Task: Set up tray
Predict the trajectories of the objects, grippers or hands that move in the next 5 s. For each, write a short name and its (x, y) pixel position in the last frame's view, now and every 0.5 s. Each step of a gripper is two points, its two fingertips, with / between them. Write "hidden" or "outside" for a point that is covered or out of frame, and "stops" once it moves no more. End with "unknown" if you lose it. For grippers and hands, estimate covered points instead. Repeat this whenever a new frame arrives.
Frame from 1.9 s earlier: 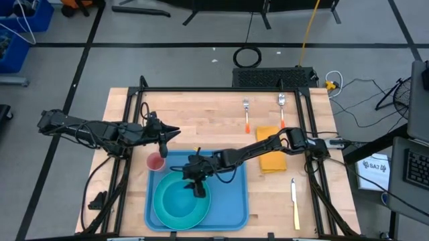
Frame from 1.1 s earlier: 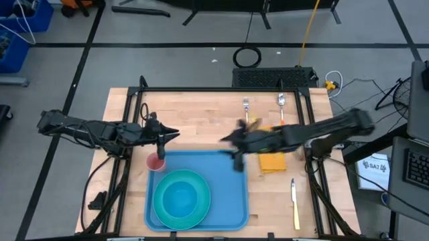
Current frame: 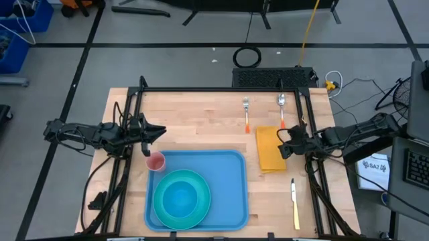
yellow cloth napkin: (271, 149) (271, 149) (271, 149) (270, 149) (269, 149) (268, 152) (267, 154) (265, 153) (266, 161) (265, 169) (266, 167)
robot's right gripper: (279, 147)/(283, 144) (276, 138)/(281, 136) (272, 133)/(277, 132) (274, 131)/(278, 130) (272, 131)/(277, 130) (266, 135)/(270, 133) (269, 134)/(269, 134) (264, 133)/(264, 133) (266, 141)/(268, 141) (267, 150)/(270, 149) (266, 148)/(269, 147)

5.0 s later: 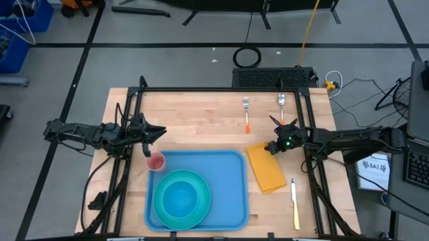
yellow cloth napkin: (266, 167) (266, 167) (265, 167) (264, 171) (262, 173) (260, 173) (257, 171) (252, 168) (239, 181) (229, 203) (225, 200)
robot's right gripper: (266, 148)/(269, 147) (262, 146)/(265, 145) (266, 150)/(269, 149) (263, 157)/(266, 156) (263, 162)/(266, 161) (261, 163)/(263, 162) (257, 159)/(257, 159) (254, 163)/(254, 163) (246, 178)/(246, 178) (234, 206)/(234, 206) (227, 195)/(227, 195)

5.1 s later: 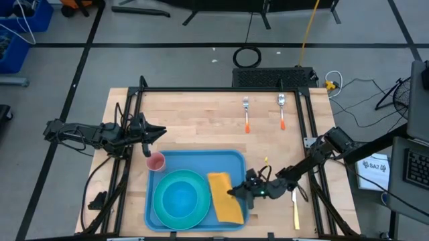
yellow cloth napkin: (225, 198) (226, 187) (228, 196) (224, 198) (228, 211) (231, 214) (227, 199) (223, 186) (225, 194) (225, 192) (226, 190)
robot's right gripper: (227, 192)/(227, 192) (230, 180)/(230, 180) (235, 198)/(235, 198) (227, 188)/(227, 188) (236, 222)/(236, 222) (233, 208)/(233, 208) (228, 186)/(228, 186) (232, 179)/(232, 179) (234, 185)/(235, 184) (235, 179)/(237, 176) (237, 174)/(239, 170)

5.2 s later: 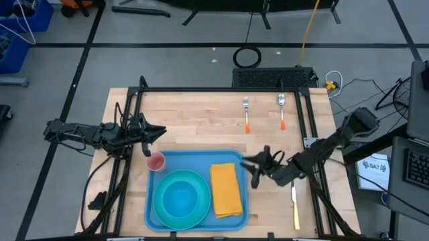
orange-handled fork: (247, 115) (247, 115) (247, 115) (247, 115) (247, 115) (247, 115) (244, 115) (244, 116) (244, 116) (243, 116) (240, 128)
robot's right gripper: (240, 164)/(242, 159) (263, 132)/(265, 127) (264, 116)/(267, 113) (250, 113)/(253, 111) (248, 118)/(251, 115) (246, 114)/(250, 112) (243, 116)/(247, 115) (242, 115)/(245, 114) stops

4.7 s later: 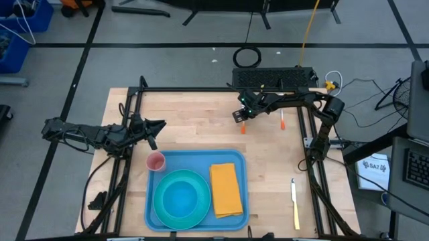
orange-handled fork: (243, 116) (239, 136) (235, 157) (229, 175) (222, 193) (219, 186) stops
robot's right gripper: (241, 117)/(244, 115) (240, 114)/(240, 114) (228, 148)/(228, 148) (235, 183)/(235, 183) (220, 192)/(220, 192) (217, 183)/(217, 183) (218, 187)/(218, 187) (222, 185)/(222, 185) (227, 189)/(227, 189) (219, 189)/(219, 189) (218, 189)/(220, 188)

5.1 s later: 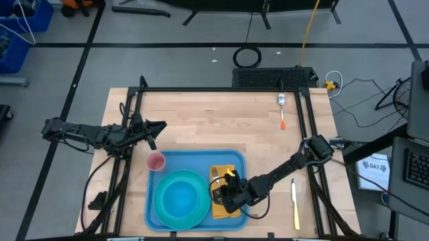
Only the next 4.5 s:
robot's right gripper: (218, 189)/(220, 188) (217, 187)/(219, 186) (207, 180)/(208, 178) (213, 168)/(214, 166) (210, 172)/(210, 169) (210, 170)/(210, 168) (208, 172)/(208, 169) (210, 173)/(210, 170) (210, 173)/(211, 170) (206, 172)/(206, 170)

